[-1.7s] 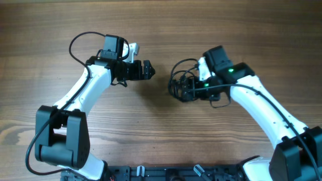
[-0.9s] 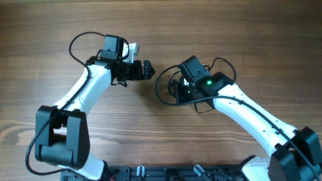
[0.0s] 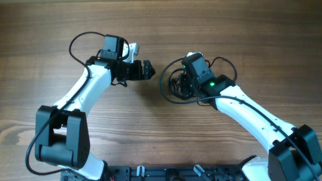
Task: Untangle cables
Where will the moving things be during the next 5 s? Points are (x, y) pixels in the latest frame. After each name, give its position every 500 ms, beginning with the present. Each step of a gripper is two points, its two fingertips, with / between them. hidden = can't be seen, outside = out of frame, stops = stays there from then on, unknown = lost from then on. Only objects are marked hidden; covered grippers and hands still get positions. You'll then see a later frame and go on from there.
long black cable: (197, 74) (197, 74) (197, 74) (195, 73) (194, 72) (194, 72) (192, 72) (185, 73) (178, 73) (183, 69) (190, 65)
coiled black cable bundle: (183, 84) (182, 83) (181, 81) (181, 76) (181, 72) (181, 73) (179, 75) (175, 78) (170, 81) (172, 78) (177, 72)
robot's left gripper: (135, 74)/(155, 72) (135, 74)/(155, 72) (135, 74)/(155, 72) (135, 74)/(155, 72) (135, 74)/(155, 72) (135, 74)/(155, 72) (135, 74)/(155, 72) (135, 74)/(155, 72) (135, 74)/(155, 72) (139, 75)/(158, 73) (166, 83)/(178, 79)
robot's right gripper: (187, 79)/(188, 79) (178, 76)/(184, 75) (178, 73)/(179, 73) (176, 63)/(182, 62) (166, 49)/(178, 51) (166, 51)/(177, 53) (165, 54)/(174, 57) (166, 59)/(166, 59) (168, 53)/(168, 53) (186, 42)/(186, 42) (194, 38)/(194, 38)

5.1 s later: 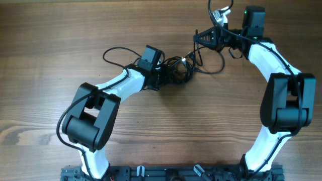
long black cable: (191, 64) (195, 64) (159, 63) (148, 64) (172, 80) (184, 76) (184, 76) (184, 76) (184, 76) (185, 80) (185, 81)
coiled black cable bundle: (179, 71) (183, 71) (133, 64) (110, 59) (128, 79) (135, 79) (135, 79) (135, 79) (135, 78) (137, 86) (137, 86)
robot's left gripper: (166, 81)/(175, 77) (171, 75)/(175, 74) (122, 71)/(122, 71) (99, 68)/(99, 68) (86, 83)/(96, 70) (117, 79)/(131, 72) (118, 87)/(126, 82) (122, 85)/(128, 80) (116, 85)/(129, 76) (117, 74)/(130, 71) (119, 94)/(125, 88)
robot's right gripper: (194, 38)/(194, 38) (194, 38)/(194, 38) (196, 40)/(196, 40) (215, 76)/(215, 76) (276, 70)/(278, 71) (225, 59)/(238, 65) (153, 93)/(162, 83) (150, 96)/(155, 85) (151, 89)/(151, 89) (155, 102)/(155, 102) (155, 102)/(155, 102)

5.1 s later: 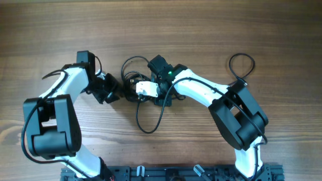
long black cable: (185, 81) (185, 81) (184, 81) (183, 81) (209, 73) (244, 64) (276, 62) (272, 65) (273, 66) (285, 69) (285, 73)
coiled black cable bundle: (137, 86) (137, 87) (136, 87) (134, 85) (124, 81) (114, 78) (114, 78) (115, 77) (119, 76) (126, 76) (135, 76)
robot's left gripper: (120, 98)/(125, 91) (126, 96)/(131, 89) (123, 97)/(129, 90) (127, 98)/(129, 96) (108, 88)/(108, 87) (106, 88)/(106, 88) (106, 88)/(107, 87) (108, 87)/(109, 87) (110, 86)/(110, 86) (127, 83)/(127, 83) (124, 72)/(133, 67)
robot's right gripper: (155, 102)/(155, 102) (155, 102)/(155, 102) (155, 102)/(155, 101) (155, 102)/(155, 101) (196, 82)/(197, 82) (266, 62)/(266, 62) (296, 76)/(297, 79) (278, 49)/(291, 62) (250, 76)/(250, 76) (273, 73)/(275, 74) (221, 60)/(229, 65)

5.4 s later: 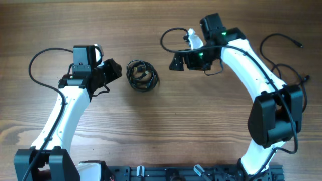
coiled black cable bundle: (142, 76) (142, 76) (142, 76) (142, 76) (140, 77) (132, 80) (129, 79) (129, 79) (138, 81) (158, 90) (172, 91)
robot's left gripper: (112, 72)/(121, 68) (113, 70)/(118, 68) (124, 69)/(125, 68) (132, 73)/(133, 72) (129, 77)/(131, 76) (118, 78)/(120, 77) (118, 78)/(121, 77) (123, 78)/(125, 77) (111, 75)/(114, 74) (114, 78)/(118, 75) (116, 77)/(119, 75)
robot's right gripper: (170, 67)/(189, 67) (171, 53)/(191, 50) (171, 53)/(191, 50) (171, 45)/(190, 55) (159, 66)/(178, 73) (145, 66)/(152, 66) (137, 80)/(144, 80) (151, 85)/(151, 85) (126, 76)/(126, 76) (175, 87)/(175, 87) (168, 84)/(173, 83)

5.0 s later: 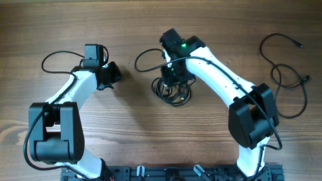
coiled black cable bundle: (172, 91) (173, 92) (170, 92) (166, 83) (162, 74) (159, 67) (159, 68) (154, 70) (155, 68) (155, 64) (140, 70)
robot's left gripper: (116, 77)/(119, 75) (116, 76)/(120, 74) (116, 76)/(120, 74) (116, 76)/(120, 74) (121, 74)/(125, 72) (140, 71)/(142, 72) (138, 67)/(143, 64) (139, 60)/(138, 45) (144, 58)/(143, 45) (150, 54)/(150, 53) (123, 75)/(123, 75)
robot's right gripper: (168, 84)/(173, 83) (149, 88)/(155, 86) (145, 91)/(153, 89) (146, 89)/(153, 88) (149, 56)/(149, 56) (153, 50)/(153, 51) (151, 53)/(151, 53) (147, 56)/(147, 56) (147, 56)/(147, 56) (147, 56)/(147, 56) (159, 52)/(159, 52)

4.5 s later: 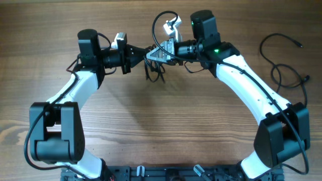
coiled black cable bundle: (155, 64) (140, 70) (146, 76) hidden hidden hidden (155, 81) (155, 85) (153, 86) (143, 78) (149, 73)
robot's left gripper: (150, 54)/(150, 53) (123, 75)/(123, 75) (126, 74)/(131, 67) (127, 73)/(132, 67) (123, 73)/(129, 67) (122, 73)/(128, 67) (122, 73)/(128, 67) (122, 73)/(129, 66) (129, 73)/(135, 65) (130, 72)/(135, 65) (132, 78)/(133, 64)
robot's right gripper: (147, 56)/(147, 56) (159, 52)/(159, 52) (182, 67)/(182, 67) (176, 67)/(184, 68) (166, 77)/(179, 76) (138, 96)/(146, 91) (144, 90)/(148, 88) (147, 90)/(148, 90) (145, 81)/(145, 80) (140, 60)/(141, 60) (145, 53)/(145, 54)

